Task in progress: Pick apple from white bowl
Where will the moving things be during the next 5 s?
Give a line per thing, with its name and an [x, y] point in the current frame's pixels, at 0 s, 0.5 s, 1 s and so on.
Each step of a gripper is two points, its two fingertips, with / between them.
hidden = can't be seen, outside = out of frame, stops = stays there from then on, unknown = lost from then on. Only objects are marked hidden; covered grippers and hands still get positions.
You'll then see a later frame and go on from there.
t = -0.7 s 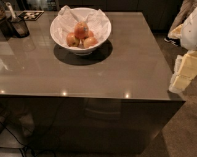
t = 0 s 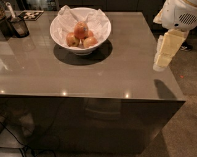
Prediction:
robot gripper with yellow fingers: [158, 70]/[160, 44] [143, 55]/[146, 33] [127, 41]/[131, 21] [114, 28]/[119, 11] [105, 26]/[110, 9] [95, 24]/[100, 9] [88, 23]/[93, 8] [85, 26]/[90, 11] [82, 33]/[86, 18] [80, 38]/[84, 23] [80, 40]/[84, 25]

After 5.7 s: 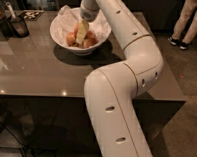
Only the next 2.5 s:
red apple with sticker: [81, 30] [81, 30] [81, 30] [77, 21] [72, 11] [69, 5]
robot gripper with yellow fingers: [79, 43]/[83, 29] [79, 41]/[83, 30] [80, 39]/[83, 30] [75, 30]/[79, 22] [71, 22]/[75, 13] [68, 17]/[73, 7]

